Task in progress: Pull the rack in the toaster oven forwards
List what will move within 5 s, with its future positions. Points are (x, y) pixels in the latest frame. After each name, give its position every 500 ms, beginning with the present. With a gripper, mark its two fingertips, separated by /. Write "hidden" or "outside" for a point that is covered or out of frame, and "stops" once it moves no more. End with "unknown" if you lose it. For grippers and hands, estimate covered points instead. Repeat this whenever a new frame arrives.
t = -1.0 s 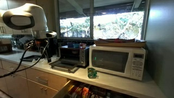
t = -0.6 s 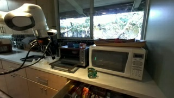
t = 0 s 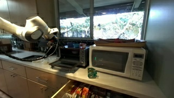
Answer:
gripper: (65, 49)/(58, 48) (63, 53)/(57, 52) (65, 55)/(59, 54) (67, 55)/(62, 55) (69, 54)/(63, 54) (70, 53)/(64, 53) (72, 54)/(67, 54) (74, 54)/(68, 54) (75, 54)/(70, 54) (75, 54)/(70, 54) (75, 55)/(70, 55)

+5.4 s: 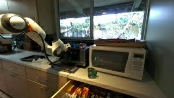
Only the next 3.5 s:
wire toaster oven rack: (71, 59) (70, 59) (68, 60) (67, 61) stops
gripper: (74, 56)/(69, 56) (71, 58)/(66, 57) (70, 58)/(64, 58) (68, 59)/(63, 58) (68, 58)/(62, 58) (67, 59)/(62, 59) (68, 57)/(63, 56) (65, 54)/(60, 53)

